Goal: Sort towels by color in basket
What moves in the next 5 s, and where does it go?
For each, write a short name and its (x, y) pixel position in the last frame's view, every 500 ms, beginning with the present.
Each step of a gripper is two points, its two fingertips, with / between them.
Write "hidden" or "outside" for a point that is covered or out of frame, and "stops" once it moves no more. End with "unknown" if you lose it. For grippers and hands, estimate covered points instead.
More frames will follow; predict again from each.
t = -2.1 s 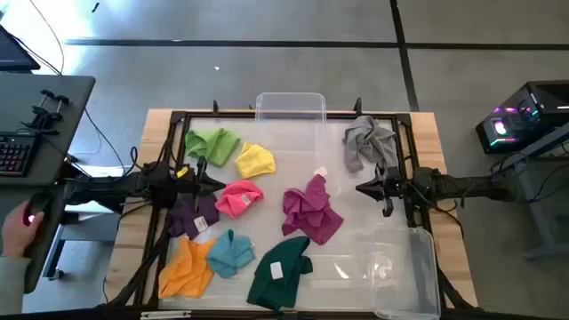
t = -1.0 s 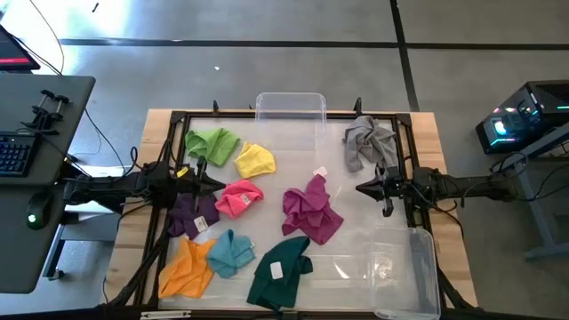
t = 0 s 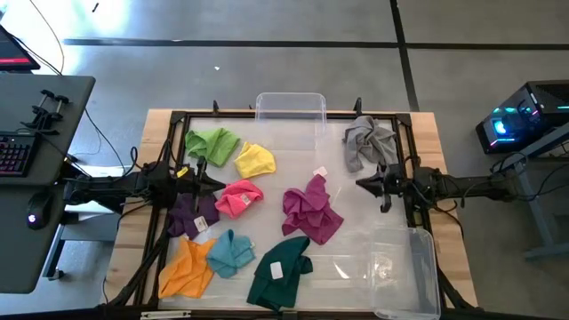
gray towel: (369, 143) (369, 143) (369, 143) (369, 143) (369, 144) (363, 157) (360, 166) (363, 167) (367, 172) (368, 181) (360, 184)
robot's right gripper: (356, 181)/(356, 181) (359, 155)/(359, 154) (348, 147)/(355, 140) (350, 154)/(361, 147) (347, 164)/(353, 159) (349, 176)/(349, 176) (370, 173)/(370, 173) (373, 169)/(382, 162) (355, 166)/(366, 157) (347, 172)/(357, 164) (348, 178)/(349, 177)

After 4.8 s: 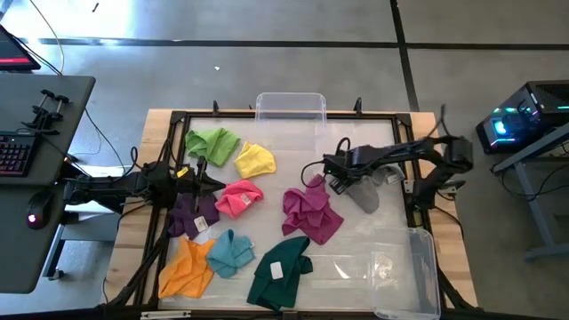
gray towel: (368, 182) (347, 187) (351, 231) (375, 258) (401, 266) (406, 269) (399, 266) (391, 263) (387, 263) stops
robot's right gripper: (346, 178)/(351, 174) (345, 185)/(346, 184) (353, 226)/(354, 226) (401, 257)/(401, 257) (421, 262)/(421, 262) (426, 266)/(426, 266) (422, 255)/(422, 254) (406, 256)/(407, 255) (410, 272)/(422, 265) (377, 263)/(384, 257) (337, 265)/(339, 256)

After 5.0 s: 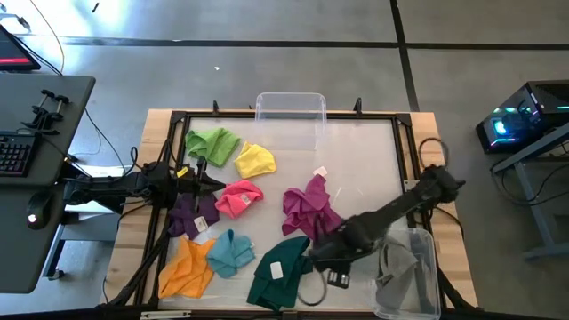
gray towel: (386, 264) (386, 264) (386, 264) (386, 264) (389, 266) (396, 269) (399, 271) stops
robot's right gripper: (337, 265)/(339, 256) (345, 259)/(348, 247) (349, 257)/(350, 246) (359, 251)/(359, 246) (345, 237)/(346, 237) (368, 254)/(368, 254) (404, 268)/(404, 268) (390, 267)/(399, 260) (346, 232)/(351, 221) (306, 206)/(308, 194) (300, 205)/(305, 194)

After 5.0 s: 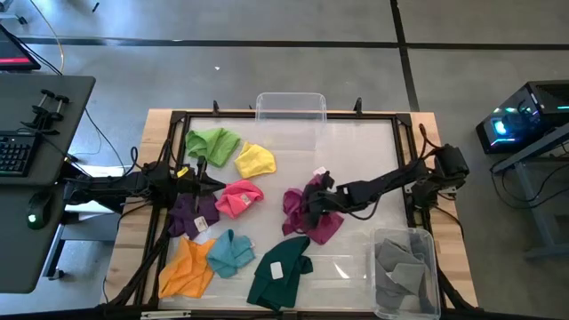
magenta towel: (311, 211) (310, 208) (312, 205) (332, 216) (374, 246) (400, 265) stops
dark green towel: (279, 274) (279, 274) (279, 274) (279, 274) (279, 274) (279, 274) (279, 274) (279, 274) (278, 274) (287, 257) (323, 264)
robot's right gripper: (300, 205)/(305, 194) (311, 209)/(315, 201) (298, 198)/(299, 196) (344, 210)/(345, 208) (395, 244)/(396, 243) (393, 258)/(399, 254) (383, 254)/(391, 248) (319, 248)/(322, 237) (291, 273)/(285, 258) (294, 251)/(294, 250) (330, 258)/(330, 256)

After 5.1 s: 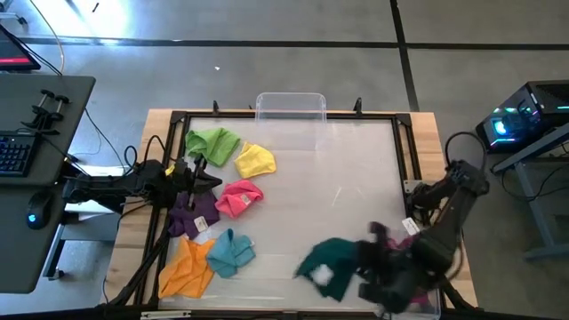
dark green towel: (332, 267) (383, 276) (393, 268) stops
robot's left gripper: (222, 182)/(222, 182) (222, 182)/(222, 182) (222, 182)/(222, 182) (222, 182)/(222, 182) (222, 182)/(222, 182) (222, 182)/(222, 182) (222, 182)/(222, 182) (222, 182)/(222, 182) (223, 184)/(223, 184) (238, 183)/(238, 183) (244, 188)/(244, 189)
robot's right gripper: (349, 258)/(349, 257) (428, 288)/(429, 288) (390, 254)/(391, 253) (384, 261)/(390, 251) (375, 262)/(382, 251) (396, 261)/(402, 256) (404, 259)/(408, 255) (360, 242)/(364, 235) (301, 233)/(302, 225) (281, 212)/(281, 205) (278, 212)/(279, 205)

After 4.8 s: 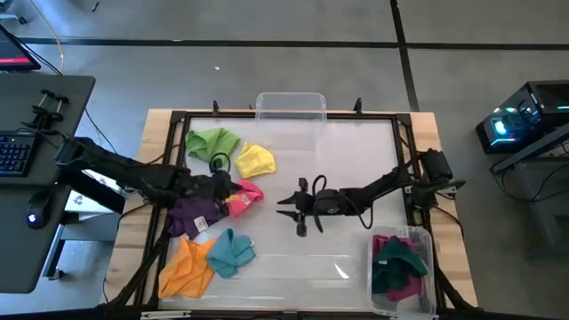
pink towel: (238, 197) (238, 197) (238, 197) (239, 197) (244, 197) (269, 187) (283, 118) (285, 117) (287, 115) stops
robot's left gripper: (243, 188)/(243, 188) (245, 185)/(246, 189) (245, 192)/(248, 201) (232, 194)/(237, 200) (239, 200)/(239, 201) (265, 185)/(265, 185) (278, 119)/(278, 119) (282, 106)/(282, 108) (283, 111)/(284, 113) stops
robot's right gripper: (277, 211)/(277, 204) (279, 210)/(279, 203) (279, 203)/(279, 196) (279, 210)/(279, 203) (282, 214)/(283, 207) (293, 216)/(294, 210) (293, 215)/(294, 208) stops

